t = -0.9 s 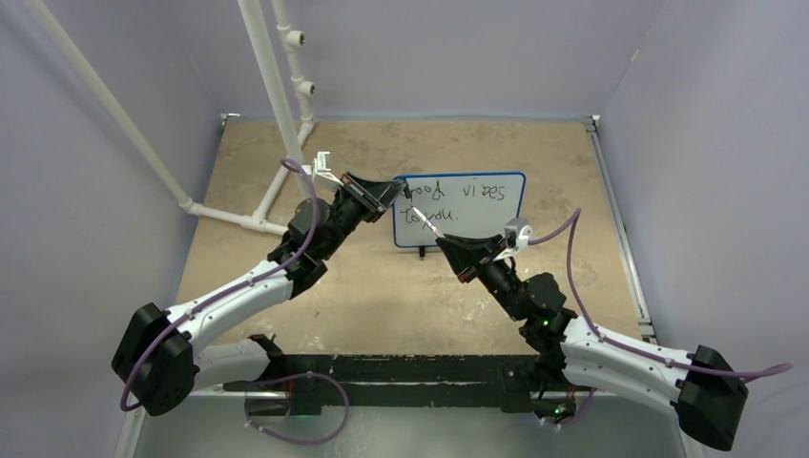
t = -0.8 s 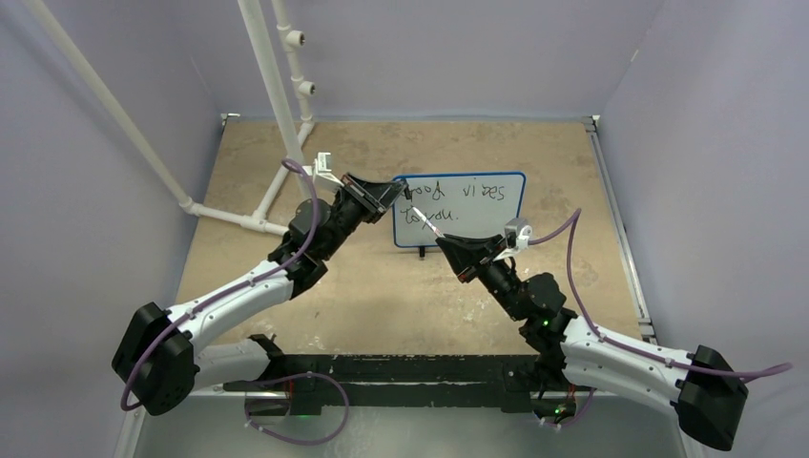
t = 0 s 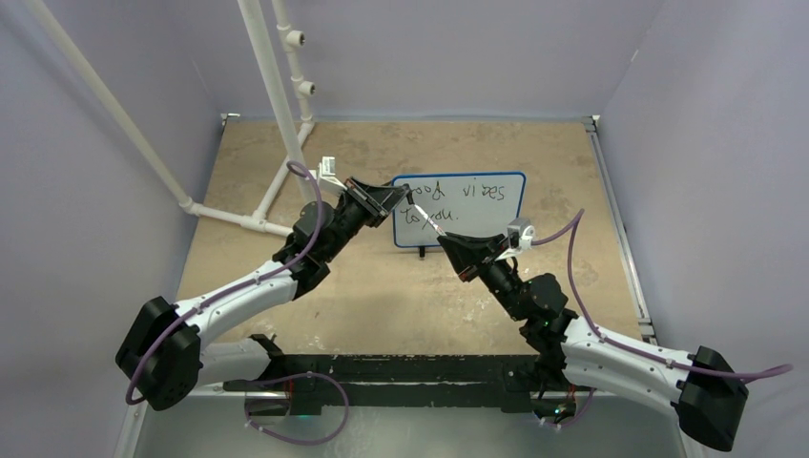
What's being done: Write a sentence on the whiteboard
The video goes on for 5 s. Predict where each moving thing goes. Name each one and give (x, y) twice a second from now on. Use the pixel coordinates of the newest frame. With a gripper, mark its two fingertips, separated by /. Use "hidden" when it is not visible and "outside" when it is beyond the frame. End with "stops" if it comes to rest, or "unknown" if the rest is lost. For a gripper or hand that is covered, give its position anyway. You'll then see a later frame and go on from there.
white marker pen: (430, 223) (430, 223) (430, 222) (431, 220) (431, 215) (431, 210) (433, 205) (446, 189) (451, 199) (443, 214) (438, 219)
black marker cap: (410, 196) (410, 196) (411, 196) (413, 196) (415, 193) (417, 190) (420, 185) (434, 165) (437, 176) (427, 196) (421, 204)
robot's left gripper: (406, 188)/(407, 187) (406, 188)/(407, 187) (407, 187)/(408, 186) (410, 188)/(411, 187) (409, 186)/(409, 186) (412, 186)/(413, 186) (417, 181)/(418, 181) (433, 199)/(440, 200) (409, 168)/(427, 179) (418, 181)/(430, 193) (421, 188)/(426, 193)
robot's right gripper: (441, 234)/(442, 234) (441, 234)/(441, 234) (441, 234)/(442, 233) (443, 232)/(443, 232) (440, 229)/(441, 229) (438, 220)/(439, 219) (440, 213)/(440, 213) (451, 202)/(452, 201) (460, 213)/(460, 212) (448, 226)/(449, 226) (445, 228)/(446, 227)

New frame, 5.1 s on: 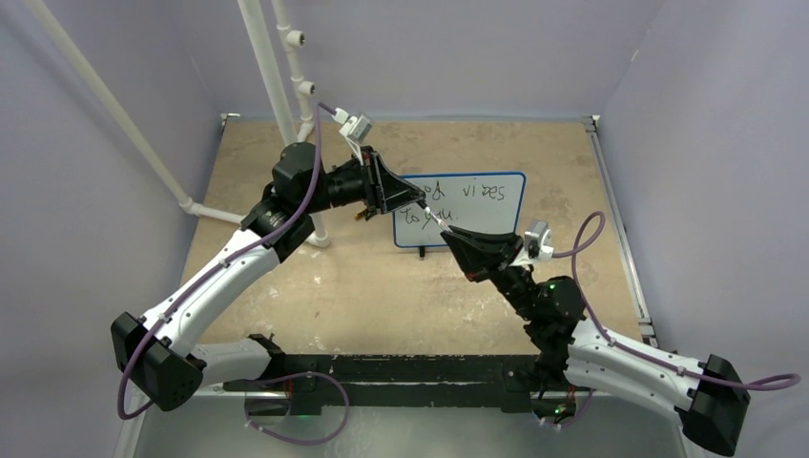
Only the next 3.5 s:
white marker pen: (437, 219) (435, 221) (430, 224) (433, 226) (436, 229) (425, 259) (429, 284) (431, 295)
black marker cap: (421, 204) (418, 205) (412, 207) (416, 211) (420, 216) (406, 248) (411, 271) (413, 281)
robot's left gripper: (421, 190)/(425, 193) (420, 197)/(422, 198) (415, 202)/(417, 204) (420, 203)/(422, 205) (419, 201)/(425, 205) (365, 201)/(391, 207) (353, 212)/(380, 222) (344, 197)/(374, 210)
robot's right gripper: (445, 228)/(445, 228) (443, 228)/(443, 228) (437, 228)/(438, 228) (439, 228)/(440, 227) (441, 231)/(442, 230) (432, 268)/(433, 267) (429, 286)/(443, 282) (460, 214)/(491, 211)

